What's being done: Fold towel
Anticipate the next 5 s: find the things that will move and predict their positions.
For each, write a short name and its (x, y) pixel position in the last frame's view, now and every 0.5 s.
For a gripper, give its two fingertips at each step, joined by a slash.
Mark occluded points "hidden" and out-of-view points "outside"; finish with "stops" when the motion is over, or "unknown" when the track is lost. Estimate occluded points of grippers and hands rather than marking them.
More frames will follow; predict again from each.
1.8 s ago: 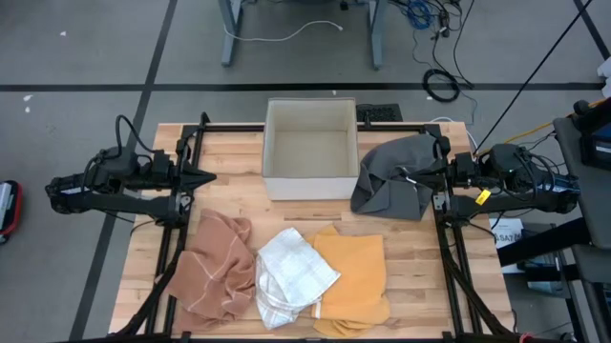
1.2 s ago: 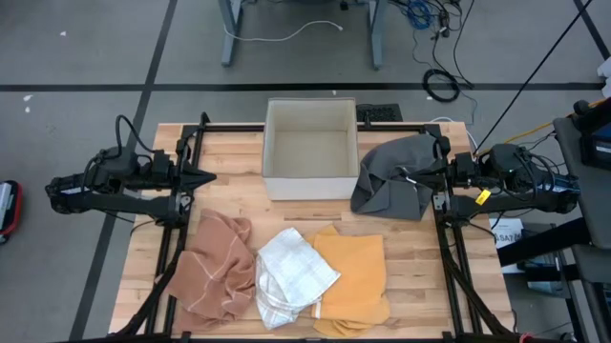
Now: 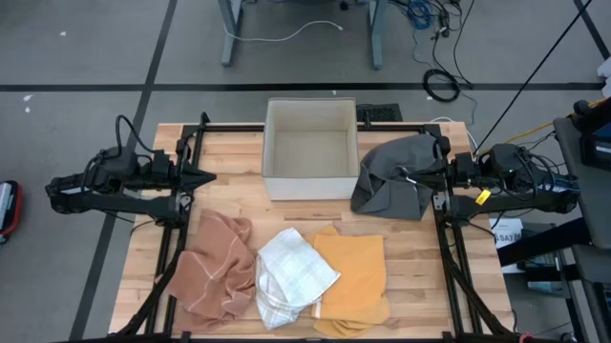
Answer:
robot's right gripper: (407, 176)/(407, 176) (407, 176)/(407, 176) (409, 171)/(409, 171) (470, 120)/(470, 120) (422, 134)/(422, 134) (419, 184)/(419, 184) (369, 216)/(369, 216) (373, 196)/(373, 196) (432, 163)/(432, 163) (403, 149)/(403, 147) (374, 184)/(373, 175)

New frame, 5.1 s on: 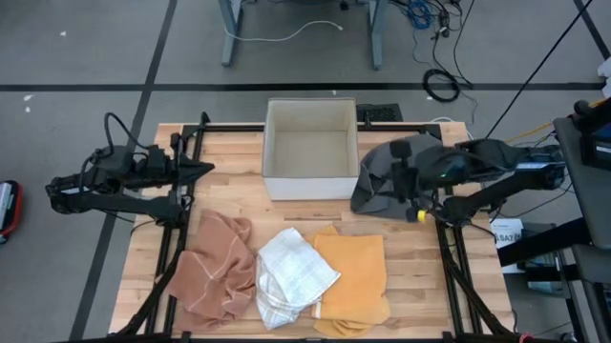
white checked towel: (292, 276) (292, 276) (292, 276) (292, 276) (292, 276) (292, 276) (292, 276) (294, 274) (319, 261) stops
orange towel: (349, 280) (349, 280) (349, 280) (349, 280) (349, 280) (349, 280) (350, 280) (352, 280) (369, 279) stops
robot's left gripper: (219, 166)/(219, 166) (217, 156)/(217, 156) (214, 152)/(214, 152) (215, 152)/(215, 152) (258, 199)/(258, 201) (279, 250)/(277, 257) (281, 274)/(277, 287) (285, 274)/(280, 287) (289, 269)/(285, 281) (301, 262)/(296, 273) (301, 259)/(299, 263)
robot's right gripper: (375, 194)/(373, 185) (370, 213)/(368, 205) (360, 220)/(359, 212) (339, 229)/(337, 222) (324, 255)/(320, 248) (337, 285)/(332, 278) (327, 276)/(324, 270) (324, 265)/(324, 265) (344, 259)/(341, 253) (349, 259)/(346, 253) (348, 254)/(348, 253)

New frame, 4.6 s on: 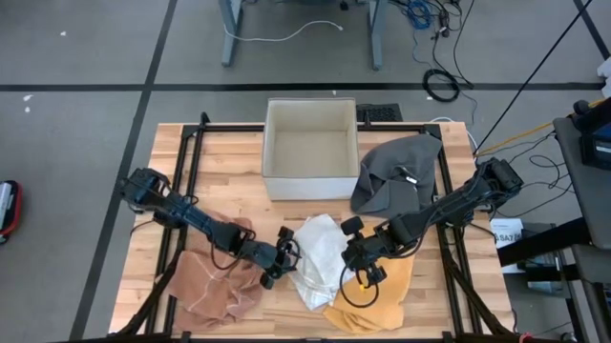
white checked towel: (320, 260) (321, 259) (337, 244) (326, 243) (318, 243) (317, 242) (309, 220) (308, 209) (310, 217) (308, 223) (306, 222)
orange towel: (369, 279) (370, 279) (383, 276) stops
robot's left gripper: (302, 258)/(298, 269) (302, 260)/(301, 261) (305, 236)/(305, 236) (297, 221)/(297, 221) (284, 223)/(284, 223) (285, 221)/(285, 221) (277, 184)/(277, 184) (265, 158)/(265, 158) (284, 184)/(284, 186) (310, 195)/(310, 209) (341, 185)/(342, 198)
robot's right gripper: (348, 259)/(346, 255) (348, 250)/(348, 250) (363, 237)/(362, 236) (362, 246)/(360, 238) (344, 254)/(342, 245) (338, 247)/(337, 242) (342, 211)/(342, 211) (373, 163)/(373, 163) (363, 201)/(363, 201) (345, 188)/(345, 188) (334, 192)/(334, 192)

